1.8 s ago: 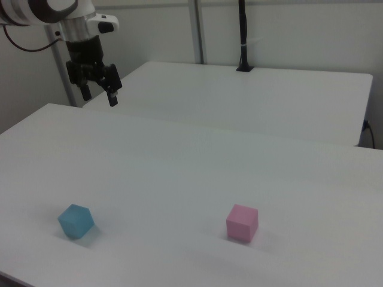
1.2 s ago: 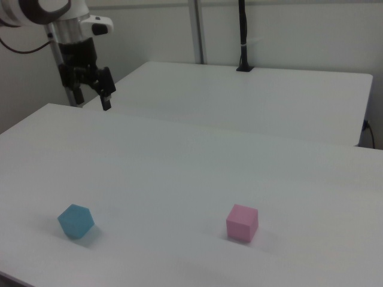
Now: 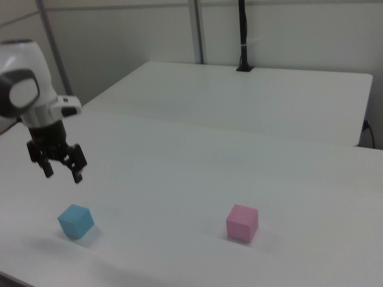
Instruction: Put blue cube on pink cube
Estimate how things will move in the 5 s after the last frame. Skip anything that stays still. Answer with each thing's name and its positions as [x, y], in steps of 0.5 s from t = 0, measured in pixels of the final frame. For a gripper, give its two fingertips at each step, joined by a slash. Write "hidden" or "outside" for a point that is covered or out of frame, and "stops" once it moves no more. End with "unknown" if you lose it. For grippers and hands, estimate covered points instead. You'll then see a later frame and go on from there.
blue cube: [76, 221] [76, 221] [76, 221] [76, 221] [76, 221] [75, 213] [67, 170] [77, 133] [119, 129] [173, 145] [220, 162]
gripper: [78, 179]/[51, 174] [82, 212]/[56, 207] [84, 218]/[59, 212] [83, 223]/[59, 218] [85, 224]/[63, 219] [83, 221]/[67, 217] [76, 169]/[59, 167] [70, 134]/[52, 132] [130, 129]/[110, 127] [188, 151]/[166, 148] [233, 164]/[212, 160]

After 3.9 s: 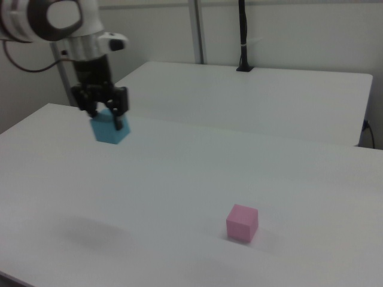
blue cube: [110, 126] [165, 143] [218, 159] [230, 180] [240, 199] [241, 200] [242, 202] stops
gripper: [119, 129]/[100, 127] [179, 147]/[157, 144] [230, 163]/[208, 159] [248, 181]/[226, 176] [251, 205]/[229, 200] [254, 206]/[232, 201] [255, 208]/[233, 203] [254, 207]/[232, 202] [257, 205]/[227, 198] [259, 202]/[226, 195] [246, 170]/[215, 164]

